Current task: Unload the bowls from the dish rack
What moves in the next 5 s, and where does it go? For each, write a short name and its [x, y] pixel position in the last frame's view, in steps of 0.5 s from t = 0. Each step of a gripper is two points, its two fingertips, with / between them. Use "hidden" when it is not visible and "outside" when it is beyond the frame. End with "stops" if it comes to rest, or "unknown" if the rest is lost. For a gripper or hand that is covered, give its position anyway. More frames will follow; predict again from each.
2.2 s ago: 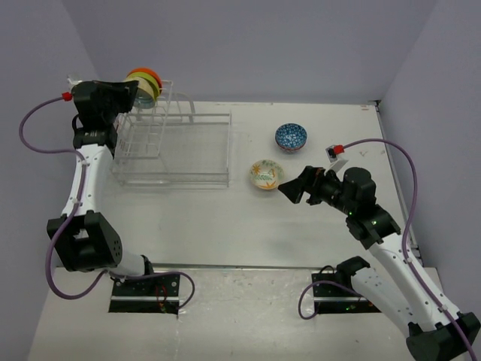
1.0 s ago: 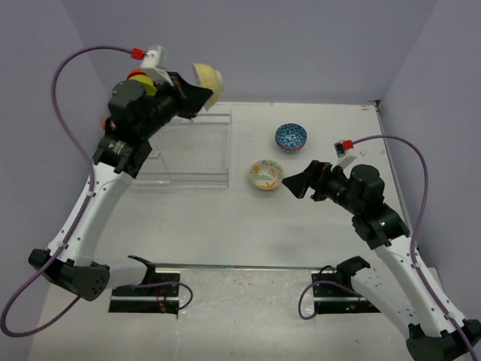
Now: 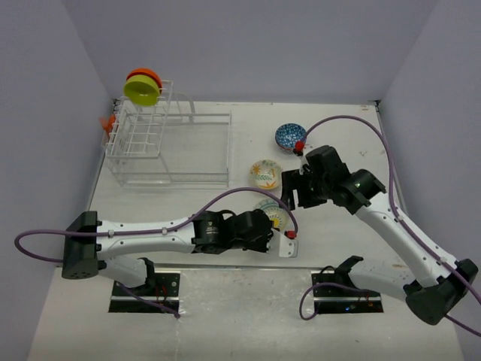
yellow and teal patterned bowl: [271, 215] [270, 199] [271, 182] [271, 168] [266, 172] [262, 174] stops
robot's left gripper: [267, 233]/[267, 233] [269, 230]/[269, 230] [243, 181]/[260, 206] [142, 151]/[176, 147] [144, 162]/[177, 160] [143, 162]/[176, 160] [150, 153]/[183, 149] [137, 117]/[169, 105] [135, 96]/[147, 75] [142, 104]/[145, 80] [139, 97]/[142, 78]
robot's right gripper: [281, 205]/[301, 200] [283, 208]/[284, 208] [294, 182]/[295, 182] [286, 165]/[286, 165] [279, 170]/[280, 170] [275, 169]/[281, 170] [279, 172]/[280, 172] [277, 168]/[288, 171] [293, 160]/[313, 161] [296, 177]/[316, 175] [296, 181]/[314, 178]

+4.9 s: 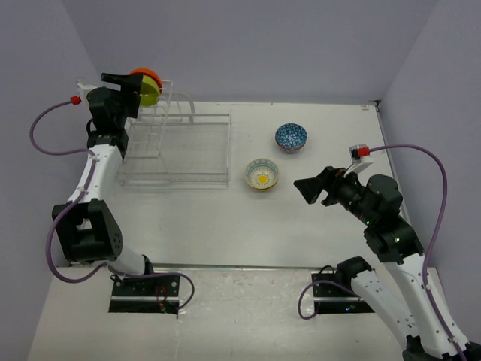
lime green bowl: [142, 89] [142, 89] [141, 89] [140, 89] [137, 88] [135, 87] [174, 73] [260, 209] [258, 233] [259, 234] [272, 204]
robot's left gripper: [138, 96]/[141, 75] [137, 88]/[138, 78] [139, 79]/[140, 78] [140, 78]/[140, 77] [138, 77]/[138, 77] [133, 76]/[133, 76] [172, 72]/[172, 72] [266, 223]/[266, 224] [257, 253]/[257, 254] [258, 253]/[258, 254] [249, 220]/[257, 250]
robot's right gripper: [296, 181]/[314, 178] [296, 181]/[314, 178] [294, 183]/[313, 180] [295, 184]/[314, 180] [295, 185]/[314, 181] [295, 185]/[314, 181] [304, 183]/[323, 179] [317, 171]/[339, 170] [270, 211]/[289, 203] [271, 228]/[273, 227] [278, 206]/[279, 206]

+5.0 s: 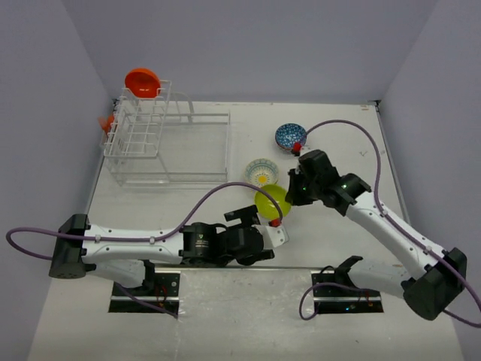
lime green bowl: [273, 202] [310, 176] [306, 177] stops
orange bowl: [143, 83] [143, 83] [143, 83] [143, 83] [143, 83] [143, 83] [143, 83] [143, 83] [142, 81] [134, 64] [230, 96]
robot's left gripper: [245, 213]/[255, 242] [153, 158]/[185, 155] [143, 129]/[179, 122] [109, 84]/[124, 61] [133, 87]/[137, 61] [141, 93]/[144, 69] [142, 82]/[143, 66] [144, 70]/[144, 68] [144, 68]/[144, 67] [134, 52]/[134, 52] [259, 123]/[259, 123]
robot's right gripper: [288, 198]/[288, 198] [325, 183]/[326, 183] [314, 178]/[326, 185] [318, 161]/[340, 169] [305, 180]/[323, 182] [305, 184]/[324, 185] [302, 186]/[320, 186] [300, 186]/[318, 186] [300, 185]/[319, 185] [300, 186]/[319, 185] [319, 172]/[341, 174]

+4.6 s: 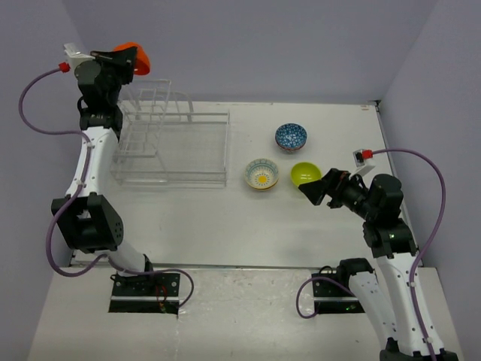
orange bowl: [132, 59] [244, 137] [273, 233] [271, 238] [271, 234] [286, 198] [306, 173] [307, 171] [305, 174] stops
robot's left gripper: [136, 49]/[136, 48] [272, 171]/[273, 172] [268, 253]/[268, 254] [265, 257]/[265, 257] [263, 249]/[262, 252] [254, 196]/[263, 226] [167, 157]/[200, 163] [169, 167]/[201, 174] [160, 169]/[192, 175] [162, 171]/[194, 177] [167, 170]/[199, 174]
robot's right gripper: [300, 185]/[319, 185] [326, 170]/[349, 171] [285, 199]/[309, 194] [285, 226]/[286, 226] [283, 224]/[284, 224] [300, 195]/[301, 195] [327, 172]/[327, 172] [323, 175]/[323, 176] [319, 177]/[320, 177] [316, 175]/[321, 177] [318, 165]/[332, 173]

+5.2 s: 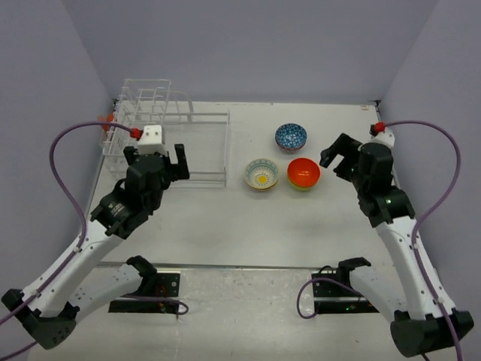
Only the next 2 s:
robot's left gripper: [151, 158]/[183, 156] [109, 173]/[142, 164] [105, 188]/[136, 179] [110, 190]/[140, 182] [118, 191]/[148, 183]
robot's right gripper: [324, 152]/[349, 163] [358, 181]/[390, 189] [357, 194]/[390, 199] [352, 195]/[385, 199] [347, 193]/[378, 196]

